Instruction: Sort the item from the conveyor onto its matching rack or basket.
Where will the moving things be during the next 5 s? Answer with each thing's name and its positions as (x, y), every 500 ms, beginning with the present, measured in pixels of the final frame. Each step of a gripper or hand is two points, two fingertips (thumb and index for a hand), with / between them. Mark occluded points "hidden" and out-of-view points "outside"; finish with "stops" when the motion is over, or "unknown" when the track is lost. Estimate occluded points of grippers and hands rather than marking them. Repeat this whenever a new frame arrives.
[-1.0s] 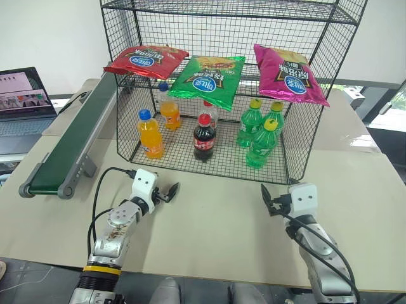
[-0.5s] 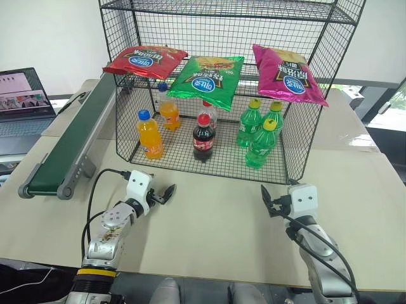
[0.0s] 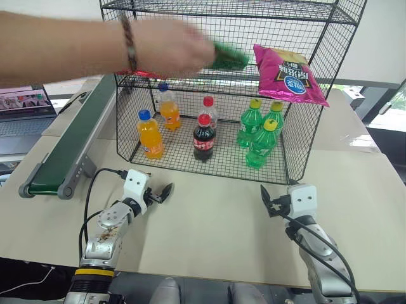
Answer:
green chip bag: (209, 57) (88, 25) (92, 64) (97, 91) (85, 106) (78, 122) (70, 137) (62, 154) (54, 156) (63, 122) (155, 62)
left gripper: (173, 183)/(150, 174) (172, 181)/(149, 172) (167, 180)/(145, 171) (140, 165)/(122, 161) (88, 140)/(80, 145) (66, 147)/(62, 156) (44, 154)/(43, 166) (41, 155)/(40, 168) (46, 151)/(44, 157) (64, 110)/(62, 115) (158, 41)/(158, 47)
right gripper: (261, 185)/(289, 179) (260, 184)/(289, 179) (259, 184)/(288, 178) (241, 181)/(267, 167) (208, 175)/(225, 147) (200, 178)/(215, 147) (193, 181)/(204, 147) (192, 180)/(204, 146) (194, 175)/(208, 143) (207, 161)/(226, 133) (226, 139)/(256, 118)
human hand: (206, 46)/(213, 60) outside (79, 60)/(89, 71) (84, 80)/(96, 95) outside outside outside outside outside outside outside

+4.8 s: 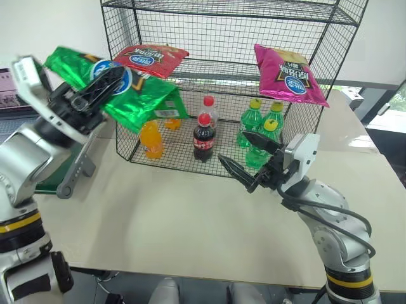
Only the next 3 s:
green chip bag: (118, 90) (211, 19) (211, 60) (212, 75) (214, 77) stops
left gripper: (124, 68)/(122, 75) (209, 0)/(211, 5) (219, 50)/(220, 56) (212, 70)/(212, 75) (214, 70)/(215, 76) (231, 81)/(225, 84) (206, 138)/(189, 134)
right gripper: (218, 155)/(242, 132) (238, 115)/(276, 98) (232, 120)/(270, 103) (231, 122)/(268, 105) (233, 124)/(270, 108) (233, 125)/(270, 109) (236, 156)/(268, 140)

